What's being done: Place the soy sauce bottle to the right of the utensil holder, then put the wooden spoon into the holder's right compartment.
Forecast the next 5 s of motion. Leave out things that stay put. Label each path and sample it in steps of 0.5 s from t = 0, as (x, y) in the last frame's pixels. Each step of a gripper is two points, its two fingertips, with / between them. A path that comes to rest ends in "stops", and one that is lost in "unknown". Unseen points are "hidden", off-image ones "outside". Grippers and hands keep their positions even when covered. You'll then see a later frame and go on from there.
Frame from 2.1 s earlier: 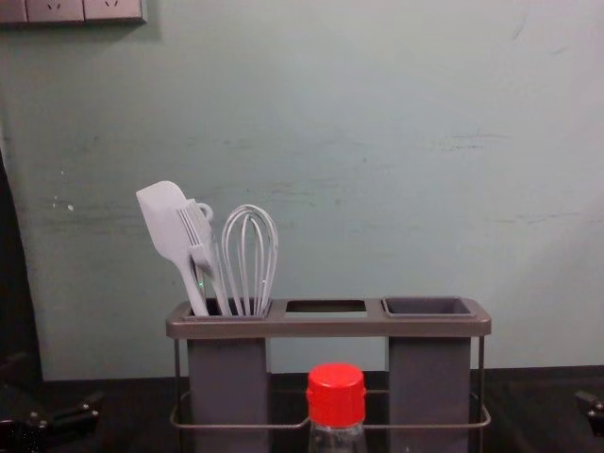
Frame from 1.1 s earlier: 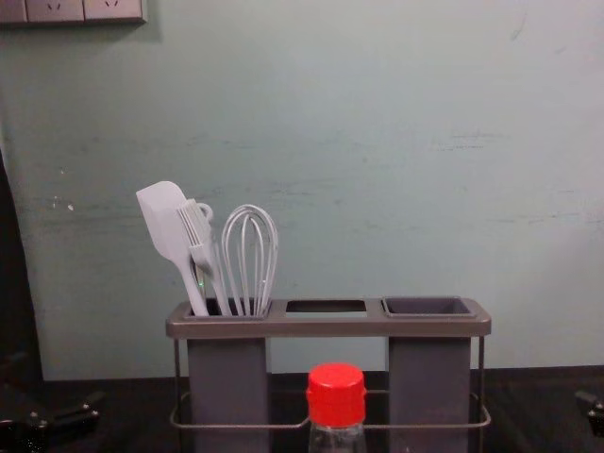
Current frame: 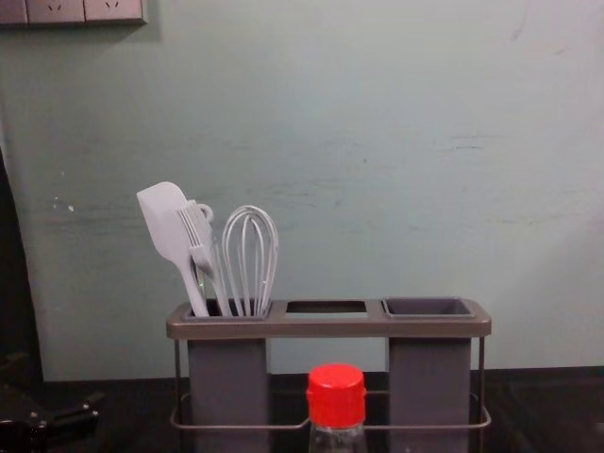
red-capped soy sauce bottle: (337, 429) (337, 429) (337, 429) (337, 429) (337, 429) (332, 432) (409, 425) (505, 414) (602, 404) (564, 376) (538, 378)
robot's right gripper: outside outside/(455, 390) outside/(361, 379) (293, 451)/(346, 379) (299, 439)/(339, 385) (312, 424)/(332, 396) (341, 396)/(362, 368) outside outside (547, 297)/(567, 286) (519, 306)/(537, 296)

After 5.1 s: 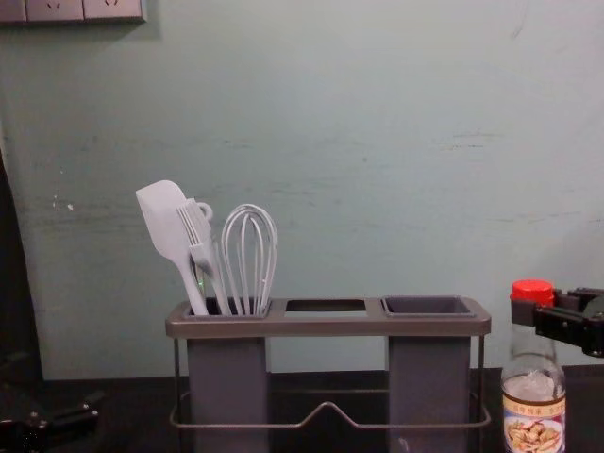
robot's right gripper: (517, 309)/(536, 299) (512, 318)/(531, 308) (516, 318)/(535, 308) (512, 324)/(536, 311) (501, 329)/(548, 304) (501, 328)/(550, 302) (510, 325)/(561, 296) (575, 277)/outside (557, 298)/(582, 251) outside outside

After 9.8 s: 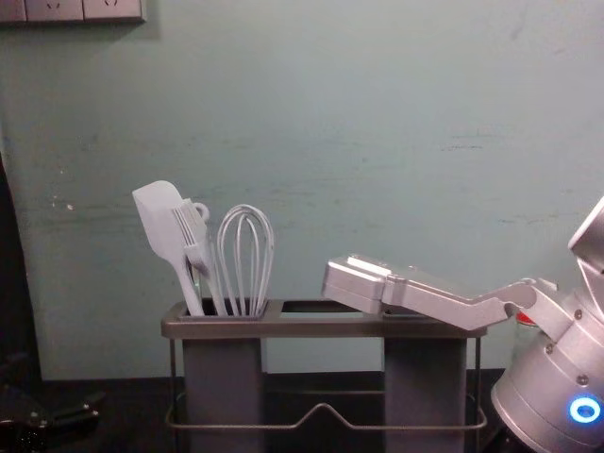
wooden spoon: hidden hidden hidden (435, 410) (462, 307) (457, 202) (433, 134) (407, 133) (396, 168) (408, 208) (419, 245)
robot's right gripper: outside outside outside (390, 422)/(434, 370) (383, 259)/(432, 214) (389, 130)/(442, 88) (374, 61)/(428, 27) (348, 73)/(397, 43) (338, 106)/(385, 78) (350, 141)/(395, 114) (376, 187)/(419, 159)

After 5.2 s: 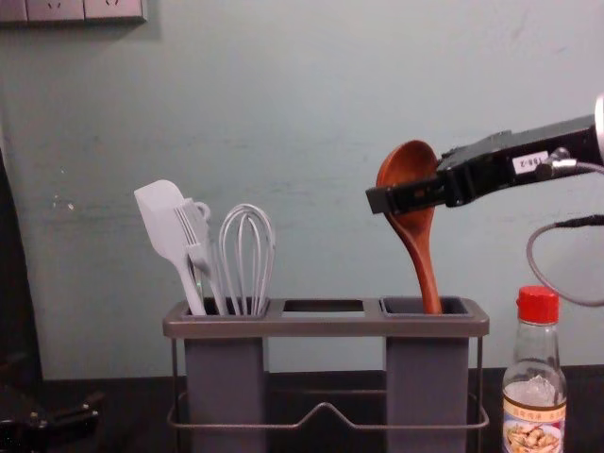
wooden spoon: (422, 259) (415, 275) (409, 291) (402, 307) stops
robot's right gripper: (375, 202)/(417, 174) (378, 233)/(420, 202) (382, 241)/(424, 209) (378, 242)/(428, 204) (379, 239)/(429, 202) (424, 229)/(487, 184) (466, 251)/(552, 189) (538, 358)/outside (540, 414)/outside (537, 419)/outside (537, 418)/outside

